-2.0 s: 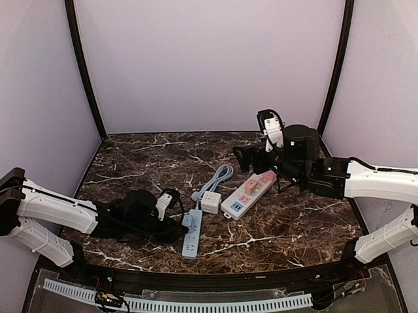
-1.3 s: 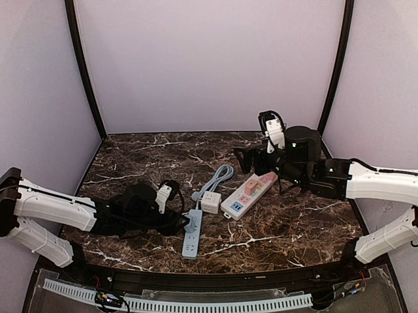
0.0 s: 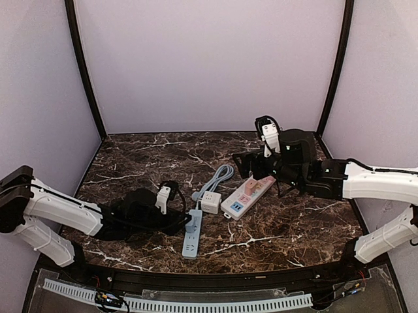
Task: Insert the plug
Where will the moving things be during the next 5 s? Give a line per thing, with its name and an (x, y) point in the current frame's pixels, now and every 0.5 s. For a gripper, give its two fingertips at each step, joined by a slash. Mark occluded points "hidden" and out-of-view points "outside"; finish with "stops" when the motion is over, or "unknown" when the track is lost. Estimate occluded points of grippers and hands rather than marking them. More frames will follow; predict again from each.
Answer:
white cube adapter: (211, 202) (211, 202) (212, 202) (214, 201) (214, 201) (214, 201) (214, 201) (214, 201) (214, 200) (212, 200) (212, 191)
robot's left gripper: (184, 217)/(189, 219) (189, 219)/(194, 220) (189, 220)/(193, 221) (194, 219)/(197, 219) (193, 219)/(196, 219) (190, 219)/(195, 219) (164, 219)/(180, 224) (160, 214)/(178, 222) (165, 206)/(183, 215) (167, 204)/(184, 213) (171, 197)/(186, 207)
robot's right gripper: (234, 156)/(260, 148) (231, 155)/(258, 147) (231, 156)/(258, 148) (232, 158)/(259, 150) (232, 158)/(259, 150) (231, 158)/(257, 150) (220, 171)/(243, 155) (218, 200)/(232, 178) (217, 207)/(224, 187) (212, 206)/(215, 193) (212, 200)/(214, 188)

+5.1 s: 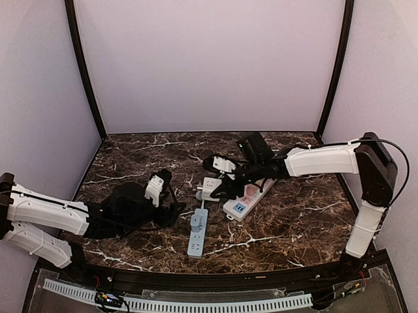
white cube adapter: (212, 189) (213, 187) (213, 186) (210, 180) (209, 179) (208, 180) (205, 179) (198, 173) (197, 173) stops
robot's left gripper: (169, 193)/(185, 204) (174, 179)/(191, 202) (185, 175)/(198, 194) (191, 165)/(204, 172) (198, 175)/(207, 180) (202, 178)/(208, 181) (199, 176)/(203, 180) (190, 168)/(192, 175) (189, 168)/(188, 178) (191, 167)/(190, 177) (192, 163)/(190, 173)
robot's right gripper: (212, 196)/(214, 182) (214, 195)/(216, 179) (212, 196)/(218, 179) (206, 189)/(214, 171) (206, 189)/(214, 169) (207, 192)/(215, 171) (203, 193)/(221, 158) (219, 175)/(238, 150) (216, 186)/(222, 171) (207, 183)/(210, 168) (194, 177)/(197, 167)

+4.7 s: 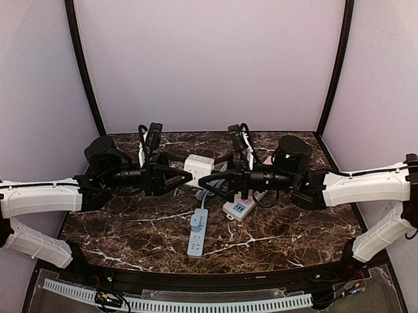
white cube adapter: (199, 171) (197, 168) (202, 171) (216, 166) (213, 179) (208, 196) (200, 216) (195, 237) hidden hidden hidden
robot's left gripper: (192, 166)/(191, 176) (191, 162)/(189, 172) (182, 164)/(185, 182) (154, 159)/(173, 170) (128, 161)/(154, 165) (114, 164)/(139, 165) (109, 168)/(133, 165) (109, 168)/(133, 166) (104, 170)/(128, 166) stops
robot's right gripper: (200, 183)/(203, 168) (192, 174)/(195, 166) (194, 177)/(200, 167) (212, 172)/(221, 160) (212, 173)/(221, 157) (207, 208)/(213, 191) (200, 228)/(204, 211) (195, 245)/(199, 228) (195, 252)/(199, 235) stops

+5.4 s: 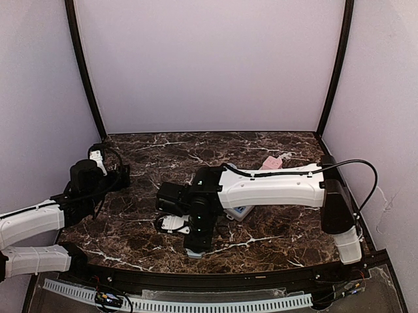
robot's right gripper: (197, 250)/(200, 234) (197, 251)/(200, 234) (196, 251)/(200, 235) (196, 251)/(200, 236) (196, 252)/(200, 236) (199, 253)/(205, 229) (198, 238)/(205, 216) (195, 234)/(199, 227) (192, 236)/(195, 230) (191, 234)/(194, 228) (195, 232)/(198, 228)

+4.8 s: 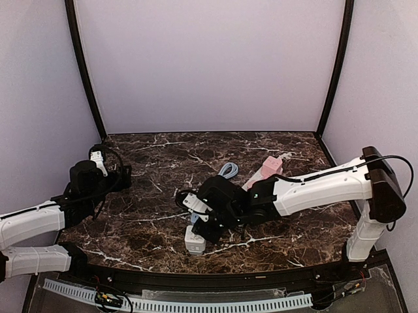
robot's left gripper: (107, 171)/(130, 167) (107, 170)/(130, 167) (107, 170)/(130, 167) (107, 170)/(130, 167) (104, 164)/(128, 160) (88, 161)/(113, 158) (82, 164)/(106, 162) (85, 168)/(108, 167) stops
robot's right gripper: (195, 233)/(199, 228) (194, 232)/(197, 227) (200, 221)/(204, 214) (208, 177)/(223, 165) (244, 151)/(270, 141) (283, 139)/(309, 139) (296, 151)/(322, 152) (301, 163)/(326, 162) (307, 167)/(332, 164) (309, 165)/(332, 162) (307, 159)/(328, 157)

